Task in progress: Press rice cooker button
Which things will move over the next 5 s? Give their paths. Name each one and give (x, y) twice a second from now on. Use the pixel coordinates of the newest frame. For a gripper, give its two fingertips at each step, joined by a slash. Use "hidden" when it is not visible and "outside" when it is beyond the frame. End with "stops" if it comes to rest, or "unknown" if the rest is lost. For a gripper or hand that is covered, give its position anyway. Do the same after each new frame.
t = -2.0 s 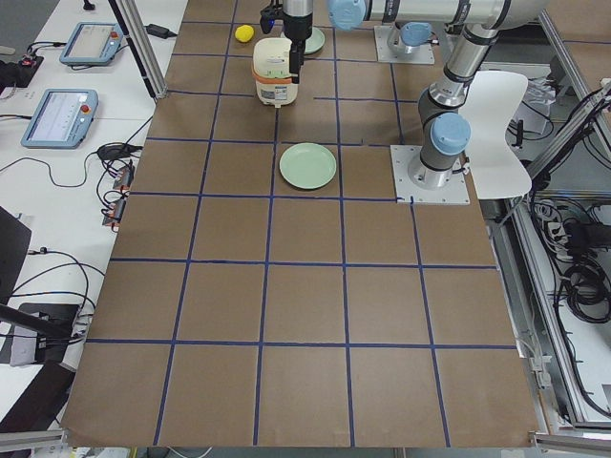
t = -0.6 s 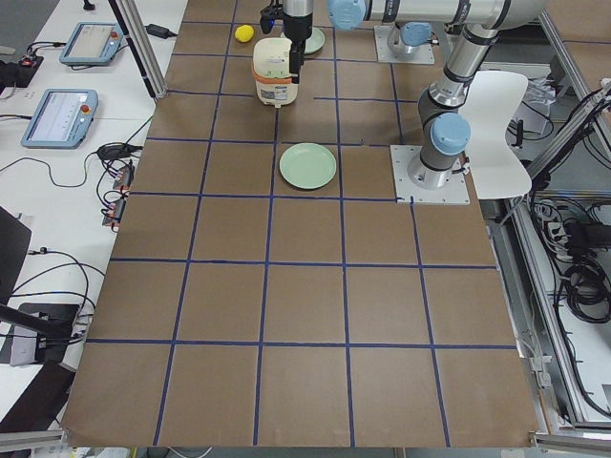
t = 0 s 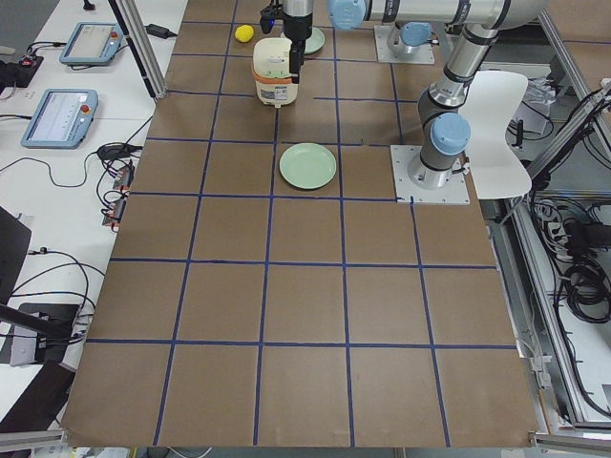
robot's right gripper: outside outside (279, 7)/(279, 7) (282, 21)/(282, 21) (281, 30)/(281, 30) (276, 34)/(276, 34) (276, 37)/(276, 37) (276, 40)/(276, 40) (275, 42)/(275, 42) stops

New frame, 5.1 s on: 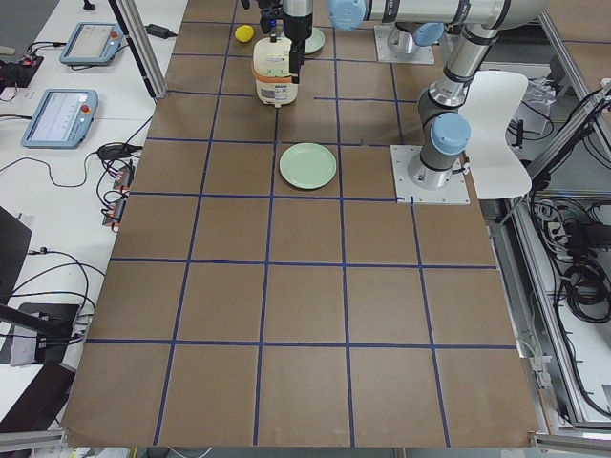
robot's right gripper: (274, 45)/(274, 45) (274, 41)/(274, 41) (277, 36)/(275, 29) (269, 9)/outside outside outside outside outside outside outside outside

